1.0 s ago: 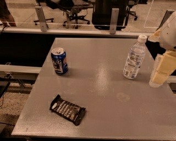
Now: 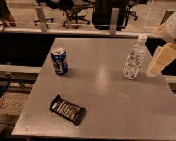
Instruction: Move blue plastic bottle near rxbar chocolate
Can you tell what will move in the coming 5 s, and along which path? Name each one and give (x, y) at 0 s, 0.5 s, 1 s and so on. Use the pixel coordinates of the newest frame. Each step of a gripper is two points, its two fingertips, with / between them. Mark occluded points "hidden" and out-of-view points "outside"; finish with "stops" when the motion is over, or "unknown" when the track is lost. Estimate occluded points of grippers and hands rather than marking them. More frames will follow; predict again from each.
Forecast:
clear plastic bottle with blue label: (135, 58) (135, 58) (135, 58) (135, 58) (135, 58) (135, 58) (132, 56) (127, 55) (115, 55) (108, 62) (101, 70)
robot gripper: (150, 75)/(151, 34) (147, 70)/(151, 35) (143, 68)/(149, 37) (140, 68)/(146, 39) (137, 69)/(142, 41) (133, 64)/(135, 51) (130, 60)/(131, 52) (124, 58)/(125, 51) (113, 59)/(115, 51) (106, 66)/(108, 58) (100, 75)/(101, 66)

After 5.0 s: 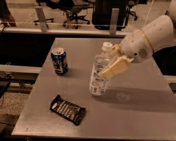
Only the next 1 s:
clear plastic bottle with blue label: (101, 70) (98, 74) (95, 76)
robot gripper: (100, 75)/(101, 66) (97, 80)/(98, 71) (94, 82)/(96, 72)

